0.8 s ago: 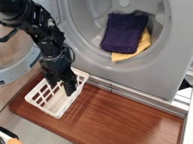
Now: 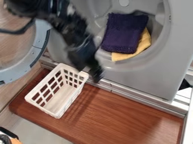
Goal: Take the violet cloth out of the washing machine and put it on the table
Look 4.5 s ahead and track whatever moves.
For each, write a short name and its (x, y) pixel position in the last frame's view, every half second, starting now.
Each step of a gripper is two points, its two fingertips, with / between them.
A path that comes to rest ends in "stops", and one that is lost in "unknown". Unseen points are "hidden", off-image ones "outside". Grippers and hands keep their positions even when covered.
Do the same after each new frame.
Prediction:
violet cloth: (124, 33) (124, 34) (124, 34) (123, 36) (122, 36) (117, 28) (111, 35) (104, 76) (101, 107) (104, 111)
yellow cloth: (130, 44) (130, 44) (130, 44) (129, 44) (128, 44) (127, 45) (126, 47) stops
black robot gripper: (80, 70)/(97, 82) (94, 58)/(111, 68) (108, 46)/(126, 54) (115, 42)/(129, 49) (118, 46)/(125, 49) (113, 37)/(117, 39) (105, 43)/(108, 45) (98, 85)/(101, 87) (96, 114)/(100, 116) (100, 118)/(104, 119)

